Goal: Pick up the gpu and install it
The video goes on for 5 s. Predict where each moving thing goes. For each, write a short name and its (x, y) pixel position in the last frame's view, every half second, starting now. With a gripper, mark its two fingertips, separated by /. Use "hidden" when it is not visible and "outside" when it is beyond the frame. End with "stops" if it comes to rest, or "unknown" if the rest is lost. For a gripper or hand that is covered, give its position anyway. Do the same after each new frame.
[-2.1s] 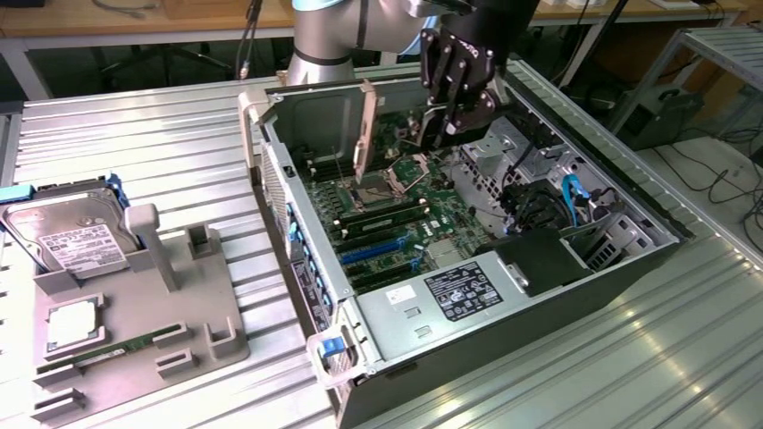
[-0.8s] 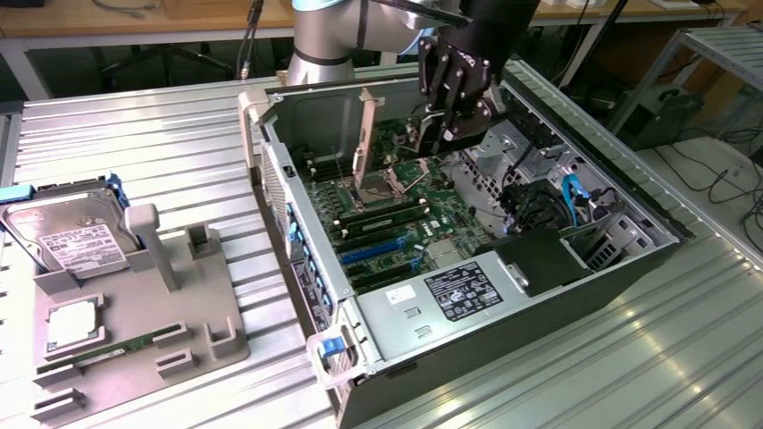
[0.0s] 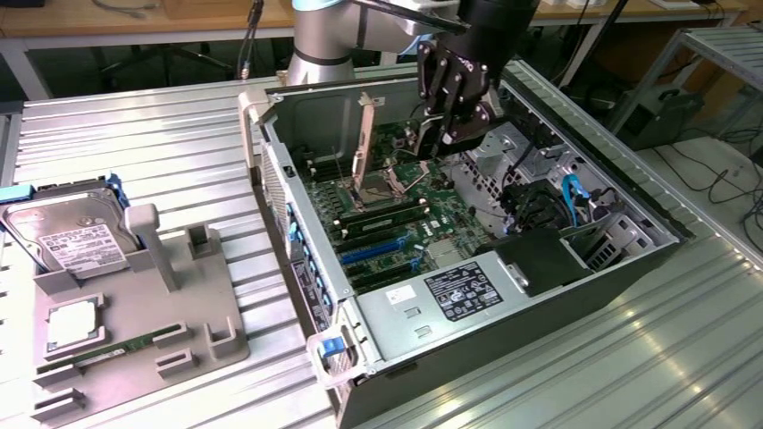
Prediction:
green graphics card with metal bracket: (398, 150) (398, 152) (398, 154) (398, 155) (398, 156) (398, 157) (397, 158) (397, 159) (396, 162) stops

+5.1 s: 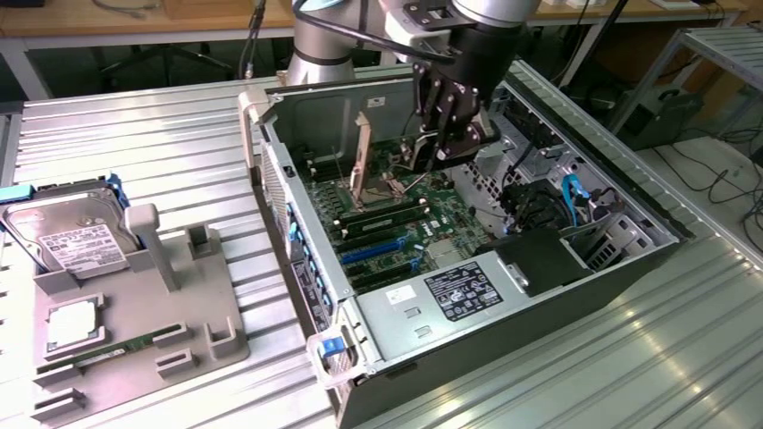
green graphics card with metal bracket: (395, 167) (394, 169) (393, 172) (393, 173) (393, 175) (392, 177) (391, 183) (386, 198) (379, 216) (372, 225) (373, 228)
gripper: (427, 157)/(434, 168) (426, 160)/(433, 170) (425, 162)/(433, 172) (425, 163)/(432, 174) (424, 164)/(432, 175) (424, 166)/(431, 177) (423, 170)/(430, 180) (420, 180)/(427, 190) (409, 203)/(415, 213) (401, 213)/(407, 224) (403, 217)/(409, 228)

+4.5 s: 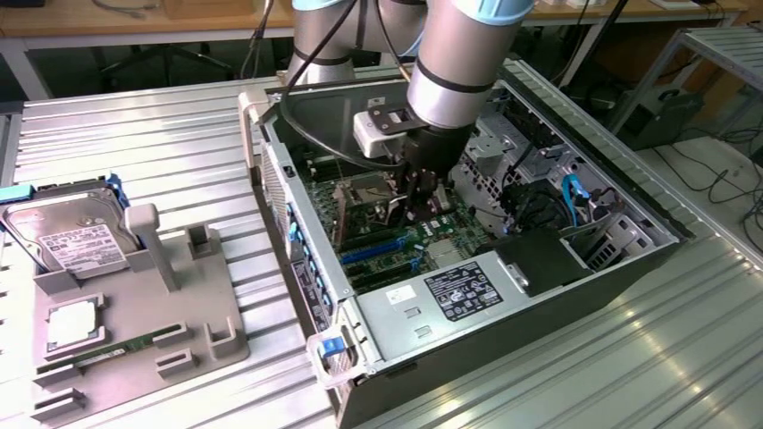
green graphics card with metal bracket: (372, 225) (373, 228) (373, 230) (370, 231) (368, 232) (365, 234) (362, 235) (360, 237) (359, 239) stops
gripper: (401, 213)/(407, 224) (403, 217)/(409, 228) (402, 220)/(407, 230) (401, 222)/(406, 232) (399, 222)/(405, 233) (395, 223)/(400, 233) (391, 225)/(397, 235) (388, 227)/(394, 237) (387, 230)/(393, 240) stops

